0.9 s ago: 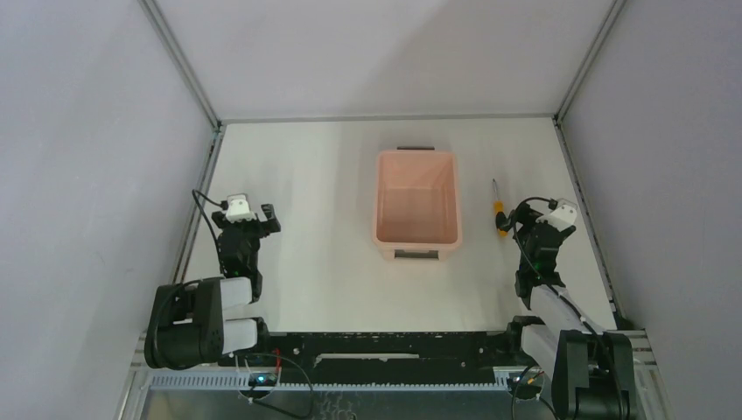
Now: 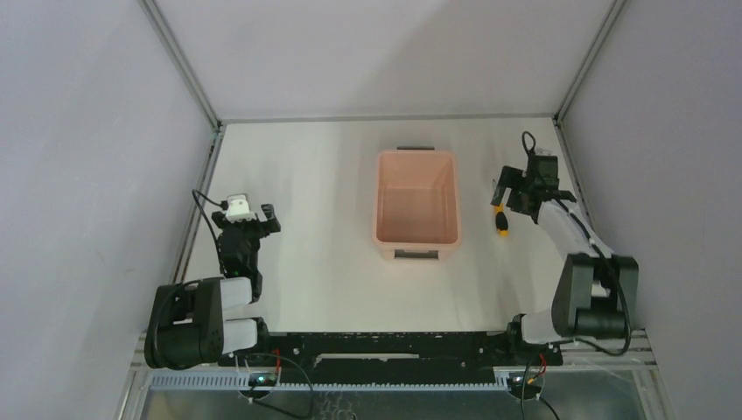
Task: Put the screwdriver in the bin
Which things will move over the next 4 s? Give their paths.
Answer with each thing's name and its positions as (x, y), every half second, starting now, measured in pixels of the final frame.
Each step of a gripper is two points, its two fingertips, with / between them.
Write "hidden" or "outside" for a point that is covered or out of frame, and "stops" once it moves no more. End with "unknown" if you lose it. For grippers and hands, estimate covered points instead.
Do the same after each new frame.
yellow and black screwdriver: (500, 210) (500, 210) (511, 193) (444, 159) (416, 205) (411, 218) stops
right gripper: (495, 203)/(532, 213) (495, 220)/(508, 222) (504, 207)/(517, 209) (439, 183)/(452, 185) (408, 219)/(426, 220) (392, 232)/(434, 233) (416, 198)/(462, 204) (466, 196)/(512, 209) (509, 195)/(554, 212)

